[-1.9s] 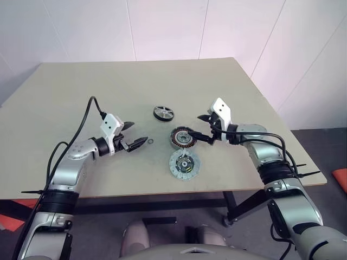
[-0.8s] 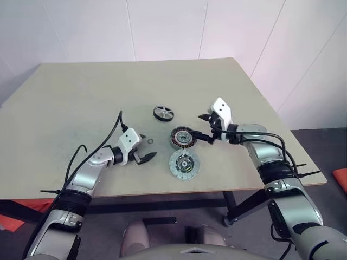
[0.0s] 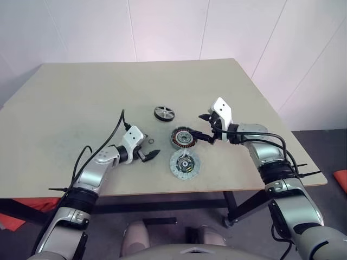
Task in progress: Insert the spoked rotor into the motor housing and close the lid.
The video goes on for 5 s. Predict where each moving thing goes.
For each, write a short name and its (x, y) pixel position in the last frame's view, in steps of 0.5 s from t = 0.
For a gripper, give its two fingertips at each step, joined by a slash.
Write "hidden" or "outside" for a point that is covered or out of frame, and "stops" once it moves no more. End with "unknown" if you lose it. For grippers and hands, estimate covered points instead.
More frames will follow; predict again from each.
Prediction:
small metal ring: (151, 141) (151, 141) (153, 142) (153, 142) (153, 142) (153, 142) (152, 139) (156, 136) stops
left gripper: (148, 135)/(160, 150) (150, 136)/(160, 148) (148, 140)/(151, 144) (140, 117)/(141, 119) (149, 127)/(154, 132) (155, 139)/(160, 145) (152, 138)/(160, 146) (150, 135)/(160, 144) (151, 129)/(161, 137) (149, 128)/(159, 136) (154, 132)/(163, 141)

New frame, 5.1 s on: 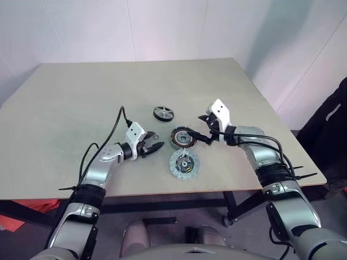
small metal ring: (156, 137) (156, 137) (156, 137) (156, 137) (156, 137) (156, 136) (155, 132) (153, 125) (177, 128) (184, 135) (185, 137)
left gripper: (155, 133)/(164, 142) (157, 144)/(163, 157) (152, 127)/(161, 137) (152, 129)/(162, 138) (153, 131)/(163, 139) (155, 133)/(160, 137) (155, 130)/(158, 132) (153, 123)/(156, 126) (177, 126)/(179, 129) (184, 132)/(186, 135) (183, 130)/(186, 134)
right gripper: (198, 118)/(187, 132) (198, 118)/(188, 132) (198, 118)/(188, 133) (198, 118)/(188, 133) (198, 118)/(187, 132) (198, 118)/(187, 132) (197, 117)/(186, 131) (196, 116)/(185, 130) (210, 112)/(197, 125) (216, 110)/(202, 123) (215, 111)/(201, 123)

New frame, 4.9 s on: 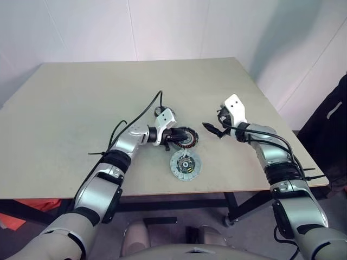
left gripper: (185, 134)/(188, 138) (173, 113)/(180, 119) (148, 109)/(157, 114) (142, 111)/(151, 115) (141, 111)/(151, 115) (141, 111)/(150, 115) (138, 113)/(148, 117) (137, 113)/(147, 117) (138, 114)/(148, 117) (144, 113)/(152, 117) (158, 111)/(159, 116)
right gripper: (216, 110)/(202, 123) (211, 112)/(198, 125) (193, 120)/(188, 128) (185, 128)/(184, 130) (185, 131)/(185, 133) (182, 132)/(181, 134) (183, 132)/(182, 134) (182, 134)/(181, 136) (184, 131)/(183, 133) (187, 128)/(186, 130) (189, 123)/(189, 125)

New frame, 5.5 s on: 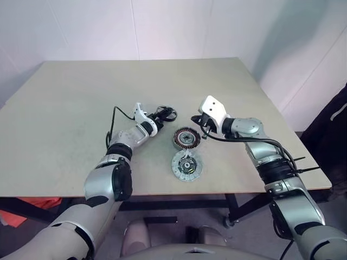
spoked rotor: (167, 114) (167, 113) (172, 111) (186, 119) (191, 127) (190, 135) (188, 137) (181, 139) (178, 138) stops
motor housing with copper coils: (187, 139) (187, 139) (187, 139) (187, 139) (187, 139) (187, 139) (187, 139) (181, 141) (178, 140) stops
round grey lid with circuit board: (188, 165) (188, 165) (188, 165) (188, 165) (188, 165) (188, 165) (188, 165) (168, 166) (165, 163) stops
left gripper: (171, 109)/(167, 115) (166, 113)/(164, 117) (169, 111)/(167, 115) (182, 119)/(180, 123) (188, 127)/(185, 131) (186, 134)/(183, 139) (184, 131)/(181, 139) (173, 128)/(171, 136) (170, 118)/(167, 127) (157, 113)/(153, 123) (137, 115)/(134, 125)
right gripper: (191, 118)/(191, 119) (193, 116)/(193, 118) (207, 111)/(206, 113) (223, 110)/(222, 111) (226, 109)/(225, 111) (226, 109)/(225, 111) (226, 109)/(225, 111) (224, 109)/(223, 111) (204, 112)/(203, 114) (190, 116)/(189, 117) (181, 120)/(180, 122)

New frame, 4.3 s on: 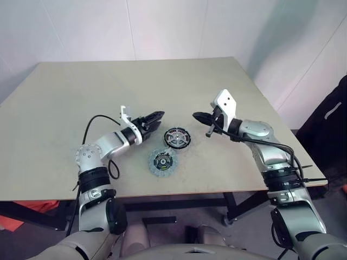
left gripper: (165, 112)/(161, 122) (145, 114)/(142, 124) (125, 116)/(123, 126) (127, 116)/(125, 126) (123, 119)/(120, 129) (121, 122)/(118, 131) stops
right gripper: (193, 114)/(192, 115) (184, 118)/(184, 120) (176, 123)/(175, 125) (179, 127)/(179, 129) (168, 130)/(169, 132) (166, 135)/(167, 136) (167, 135)/(168, 137) (167, 136)/(168, 138) (169, 136)/(170, 137) (171, 135)/(173, 136) (168, 136)/(169, 138)

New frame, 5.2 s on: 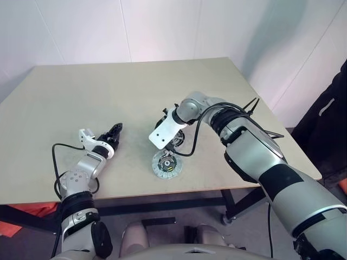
spoked rotor: (172, 137) (171, 137) (171, 136) (171, 136) (172, 136) (173, 136) (173, 135) (173, 134) (172, 133) (172, 133) (161, 139)
motor housing with copper coils: (172, 139) (171, 138) (171, 138) (171, 138) (172, 138) (173, 138) (173, 137) (173, 136) (172, 134) (172, 135) (161, 141)
round grey lid with circuit board: (167, 164) (167, 164) (167, 164) (167, 164) (167, 163) (169, 162) (168, 161) (167, 160) (154, 148) (150, 133) (138, 136)
left gripper: (122, 123)/(120, 133) (122, 123)/(119, 133) (122, 123)/(120, 133) (123, 123)/(120, 133) (124, 123)/(122, 132) (126, 122)/(123, 132) (125, 123)/(122, 133) (124, 123)/(122, 133) (119, 123)/(116, 133) (106, 125)/(103, 135) (100, 125)/(98, 135)
right gripper: (165, 137)/(166, 139) (164, 138)/(165, 140) (166, 136)/(167, 138) (169, 133)/(170, 135) (185, 129)/(186, 131) (177, 136)/(178, 138) (178, 136)/(179, 138) (178, 136)/(179, 138) (170, 135)/(171, 136) (164, 135)/(165, 137) (149, 143)/(150, 145)

